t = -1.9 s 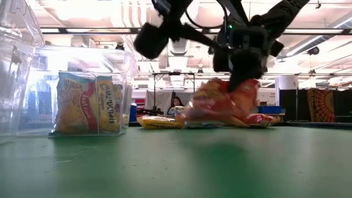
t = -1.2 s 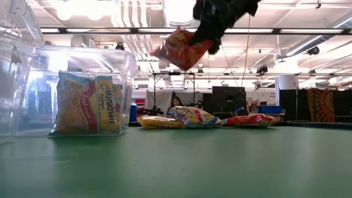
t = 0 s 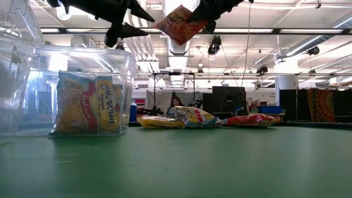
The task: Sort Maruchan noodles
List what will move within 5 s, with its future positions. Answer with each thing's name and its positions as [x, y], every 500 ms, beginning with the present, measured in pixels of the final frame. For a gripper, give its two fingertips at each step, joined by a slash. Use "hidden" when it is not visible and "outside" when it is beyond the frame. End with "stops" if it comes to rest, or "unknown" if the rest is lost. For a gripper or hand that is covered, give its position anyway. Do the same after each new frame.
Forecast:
red-orange ramen packet: [180, 25] [181, 16] [183, 22] [193, 88] [196, 114] [195, 113] [194, 112] [193, 112] [192, 113] [190, 113] [190, 107]
robot's left gripper: [149, 33]/[154, 22] [150, 29]/[155, 16] [139, 35]/[145, 26] [136, 44]/[142, 35] [145, 54]/[151, 44] [159, 78]/[165, 68] [164, 88]/[170, 78] [173, 96]/[178, 87] [181, 106]/[187, 99] [179, 113]/[185, 107] [181, 111]/[182, 109]
robot's right gripper: [187, 22]/[187, 26] [185, 13]/[186, 17] outside [189, 32]/[189, 33] [209, 77]/[212, 83] [215, 113]/[217, 116] [205, 125]/[206, 127] [199, 125]/[200, 127] [194, 125]/[195, 127] [192, 123]/[193, 125] [196, 107]/[197, 109]

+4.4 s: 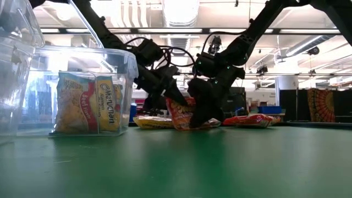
red-orange ramen packet: [190, 114] [190, 108] [190, 102] [179, 85] [155, 66] hidden hidden hidden hidden hidden hidden
robot's left gripper: [180, 111]/[186, 105] [180, 112]/[182, 109] [183, 102]/[184, 100] [181, 79]/[182, 76] [149, 67]/[150, 65] [110, 66]/[111, 65] [103, 88]/[105, 88] [96, 95]/[102, 95] [116, 71]/[123, 69] [144, 64]/[150, 58] [154, 75]/[160, 69]
robot's right gripper: [192, 124]/[194, 125] [193, 114]/[194, 116] [207, 84]/[207, 86] [217, 74]/[218, 75] [224, 75]/[225, 76] [229, 86]/[230, 87] [227, 86]/[228, 87] [227, 86]/[228, 87] [209, 80]/[210, 81] [194, 106]/[196, 107] [196, 122]/[197, 123]

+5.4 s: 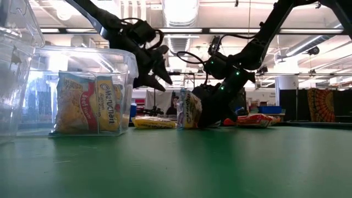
blue and yellow Maruchan packet: [189, 109] [189, 109] [189, 109] [189, 109] [189, 109] [185, 112] [190, 110] [190, 106] [192, 104] [188, 92] [165, 62]
robot's left gripper: [165, 90]/[171, 83] [168, 91]/[174, 86] [172, 87]/[178, 82] [179, 81]/[183, 76] [177, 86]/[184, 79] [176, 106]/[187, 101] [185, 105]/[194, 98] [188, 102]/[190, 100] [188, 99]/[188, 99] [186, 84]/[186, 84] [164, 58]/[164, 58]
robot's right gripper: [200, 127]/[201, 128] [200, 127]/[202, 128] [199, 127]/[201, 128] [199, 127]/[201, 128] [199, 127]/[201, 127] [199, 126]/[200, 127] [198, 126]/[200, 127] [199, 116]/[201, 117] [216, 119]/[217, 119] [220, 105]/[220, 106] [222, 88]/[223, 89]

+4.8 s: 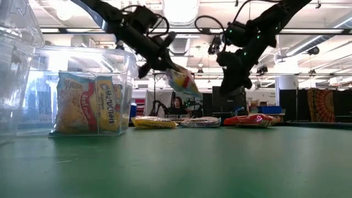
blue and yellow Maruchan packet: [183, 81] [145, 41] [105, 43] [64, 47] [53, 69] [44, 93] [40, 103] stops
blue and yellow Maruchan packet: [200, 122] [200, 122] [200, 122] [200, 122] [200, 122] [200, 122] [200, 122] [200, 122] [200, 122] [206, 124] [213, 125]
robot's left gripper: [178, 72]/[178, 72] [145, 29]/[145, 29] [90, 31]/[90, 31] [65, 38]/[65, 38] [61, 51]/[62, 51] [43, 48]/[50, 46] [92, 30]/[99, 24] [120, 26]/[127, 21] [133, 31]/[141, 27] [134, 34]/[142, 29] [141, 33]/[149, 27]
robot's right gripper: [220, 94]/[221, 95] [229, 88]/[230, 90] [244, 102]/[245, 103] [257, 120]/[259, 121] [250, 117]/[251, 118] [246, 115]/[248, 116] [213, 90]/[214, 92] [204, 101]/[205, 102] [200, 116]/[201, 117] [209, 124]/[210, 124] [217, 121]/[217, 123]

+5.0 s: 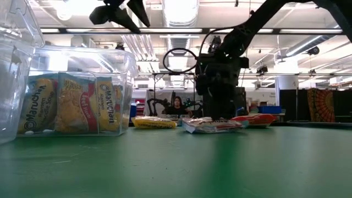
blue and yellow Maruchan packet: [40, 103] [42, 103] [49, 101] [65, 103] [77, 106] [77, 106] [76, 106] stops
blue and yellow Maruchan packet: [213, 125] [222, 124] [225, 117] [233, 109] [238, 106] stops
clear plastic bin: [77, 91] [79, 91] [85, 90] [96, 90] [103, 91] stops
Maruchan beef flavor packet: [88, 103] [90, 103] [97, 103] [110, 103] [119, 105] [119, 105] [118, 105] [115, 105] stops
robot's left gripper: [141, 33]/[149, 27] [164, 53]/[173, 46] [185, 61]/[196, 52] [212, 50]/[223, 36] [211, 30]/[221, 16] [242, 29]/[254, 14] [240, 54]/[254, 44] [222, 94]/[236, 87] [232, 81]/[245, 73] [229, 87]/[241, 80] [230, 89]/[241, 83]
robot's right gripper: [217, 121]/[217, 123] [226, 99]/[226, 101] [243, 127]/[243, 128] [261, 140]/[261, 141] [254, 135]/[254, 135] stops

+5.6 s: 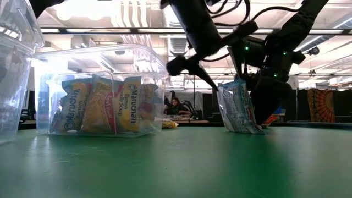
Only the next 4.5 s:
blue and yellow Maruchan packet: [73, 106] [73, 106] [73, 106] [73, 106] [72, 105] [71, 105] [69, 106] [69, 106] [65, 106] [48, 110]
blue and yellow Maruchan packet: [238, 107] [236, 107] [235, 107] [235, 107] [232, 100] [220, 82] [179, 34] [138, 24] [105, 46] [88, 66]
clear plastic bin: [100, 91] [100, 91] [100, 91] [100, 91] [99, 89] [98, 89] [98, 91] [98, 91] [96, 90] [91, 88]
Maruchan beef flavor packet: [112, 105] [112, 105] [112, 105] [112, 105] [112, 104] [111, 103] [109, 105] [109, 105] [106, 105] [96, 107]
robot's left gripper: [218, 90]/[239, 79] [216, 103]/[236, 94] [219, 105]/[238, 96] [224, 102]/[234, 98] [228, 101]/[236, 97] [215, 74]/[224, 71] [173, 23]/[181, 20] [133, 17]/[137, 14] [114, 37]/[111, 33] [98, 56]/[93, 50]
robot's right gripper: [255, 135]/[254, 135] [255, 135]/[255, 135] [252, 134]/[251, 134] [250, 133]/[249, 133] [255, 120]/[253, 121] [260, 113]/[259, 114] [259, 113]/[259, 114] [256, 112]/[258, 113] [249, 109]/[252, 110] [249, 109]/[252, 111]

